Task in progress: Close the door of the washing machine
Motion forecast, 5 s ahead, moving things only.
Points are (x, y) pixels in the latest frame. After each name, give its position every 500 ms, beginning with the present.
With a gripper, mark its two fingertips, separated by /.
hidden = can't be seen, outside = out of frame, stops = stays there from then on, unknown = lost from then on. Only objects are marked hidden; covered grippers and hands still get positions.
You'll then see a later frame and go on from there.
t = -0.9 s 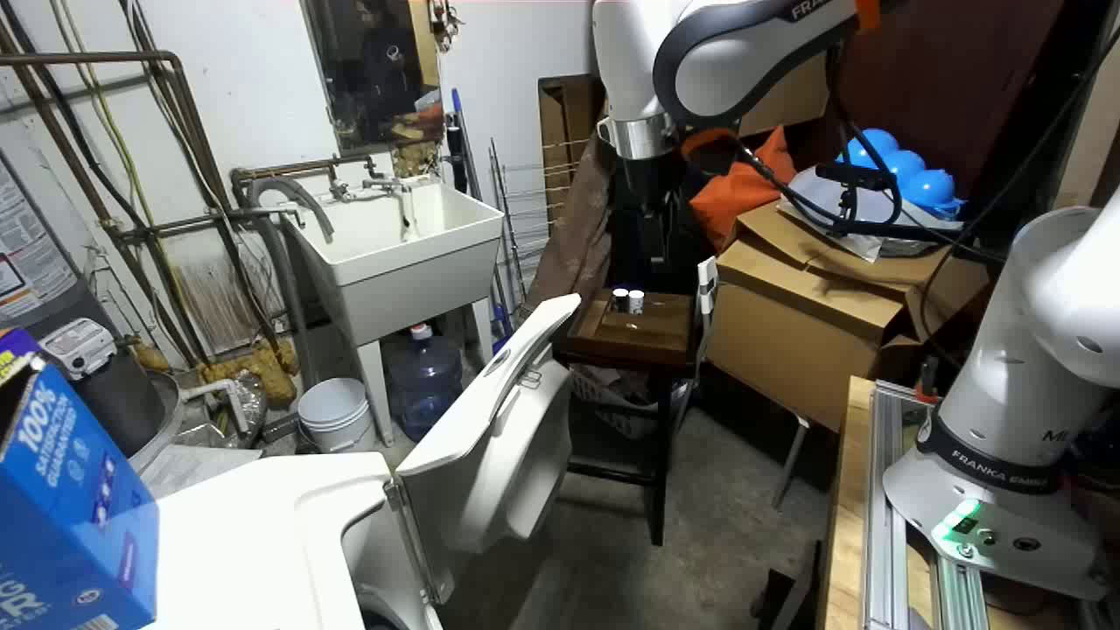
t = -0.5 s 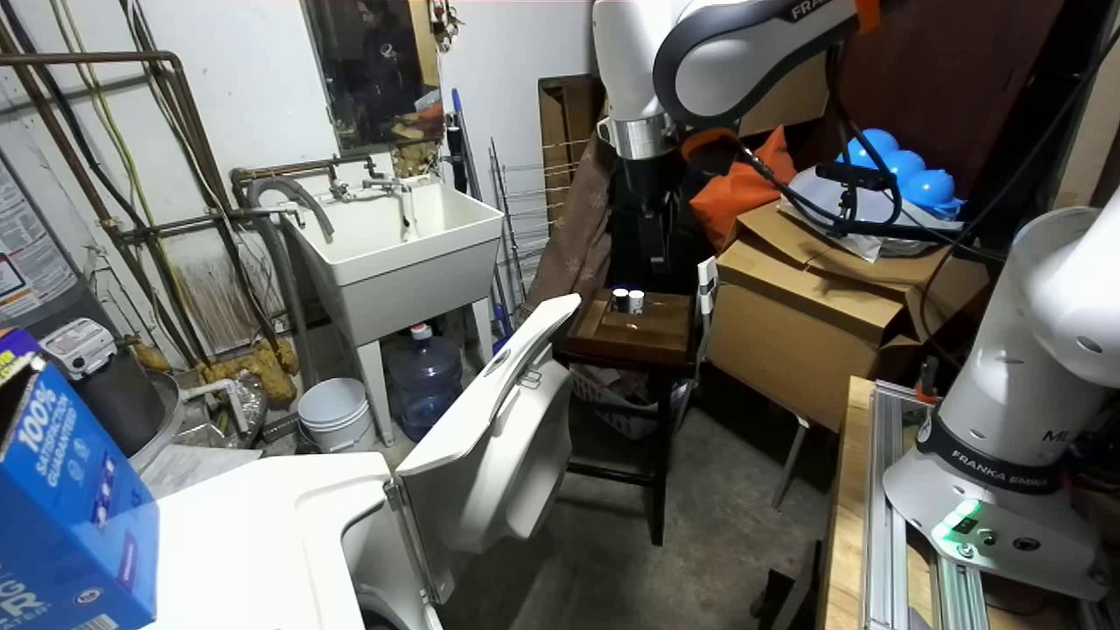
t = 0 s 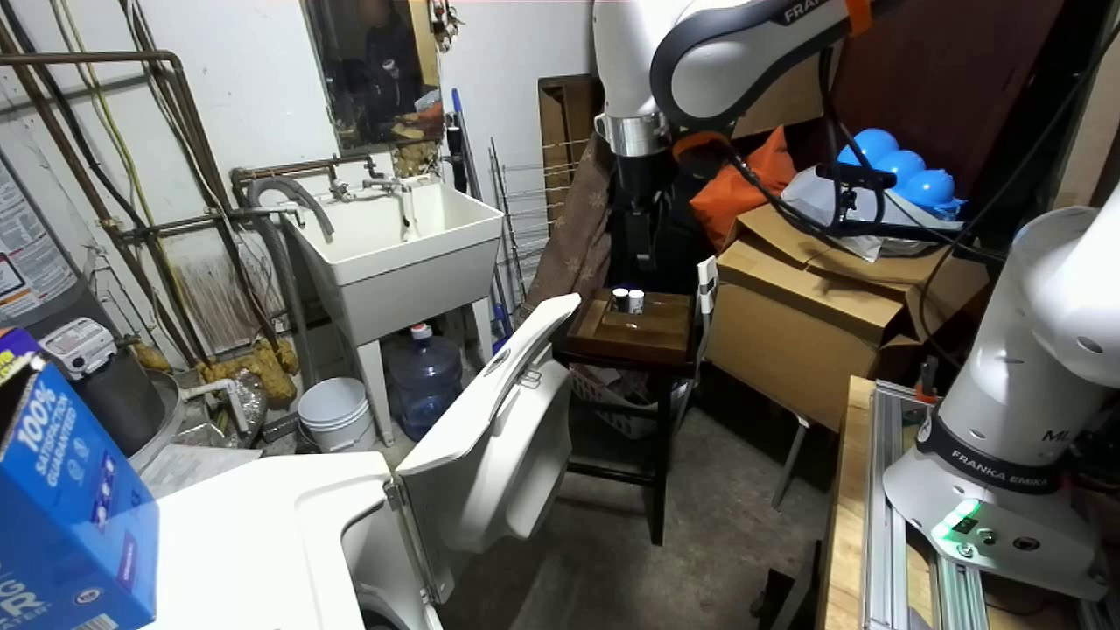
white washing machine door: (492, 446) (492, 446) (492, 446) (492, 446) (492, 446) (492, 446) (492, 446) (494, 447) (507, 457) (531, 477) (558, 513)
gripper: (662, 233)/(647, 266) (596, 240)/(573, 268) (574, 258)/(552, 285) (570, 257)/(546, 284) (539, 273)/(516, 300) (539, 290)/(521, 316) (534, 297)/(516, 322) (536, 311)/(518, 336) (547, 330)/(534, 356) (561, 370)/(560, 398) (571, 317)/(567, 342)

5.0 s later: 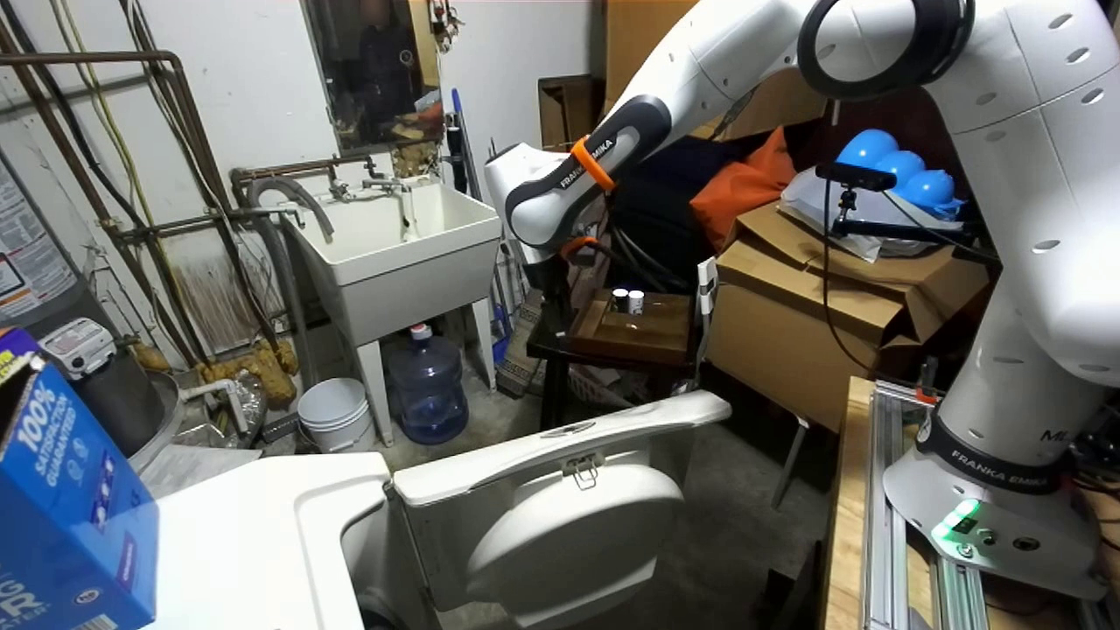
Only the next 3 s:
white washing machine door: (558, 513) (571, 551) (574, 571) (574, 571) (555, 586) (531, 605) (516, 616)
gripper: (571, 317)/(567, 342) (564, 361)/(565, 384) (561, 378)/(564, 402) (575, 429)/(579, 457) (587, 467)/(604, 491) (586, 519)/(619, 534) (522, 557)/(562, 575)

